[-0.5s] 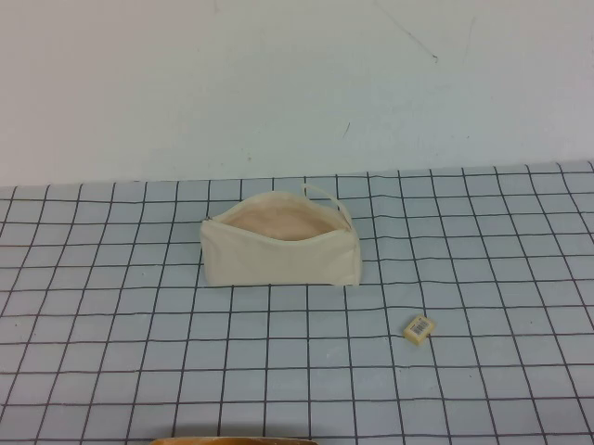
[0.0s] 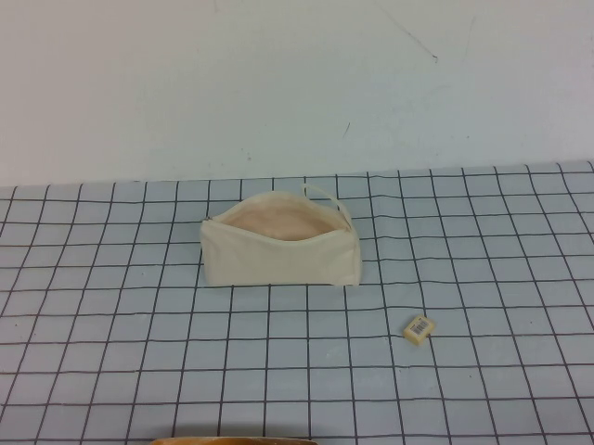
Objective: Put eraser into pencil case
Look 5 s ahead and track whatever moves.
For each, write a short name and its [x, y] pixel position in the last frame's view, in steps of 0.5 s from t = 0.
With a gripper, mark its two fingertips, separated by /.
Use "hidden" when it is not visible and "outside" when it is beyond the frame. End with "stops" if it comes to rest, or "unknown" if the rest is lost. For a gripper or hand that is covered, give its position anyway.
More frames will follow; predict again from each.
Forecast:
small yellow eraser: [419, 329] [419, 329] [419, 329] [419, 329] [419, 329] [419, 329] hidden hidden hidden hidden [276, 183]
robot's right gripper: outside outside outside outside outside [543, 276]/[543, 276] [447, 323]/[465, 291] [404, 330]/[424, 298] [422, 338]/[433, 320] [342, 189]/[357, 172] [271, 189]/[288, 175]

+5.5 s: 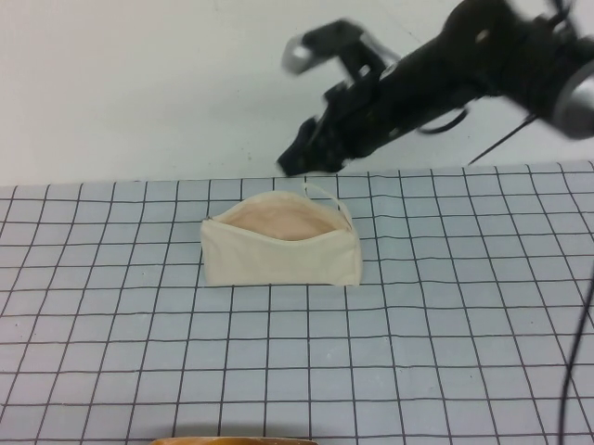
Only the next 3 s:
robot's right gripper: [286, 166]/[300, 156] [417, 12]/[417, 12] outside outside outside outside outside

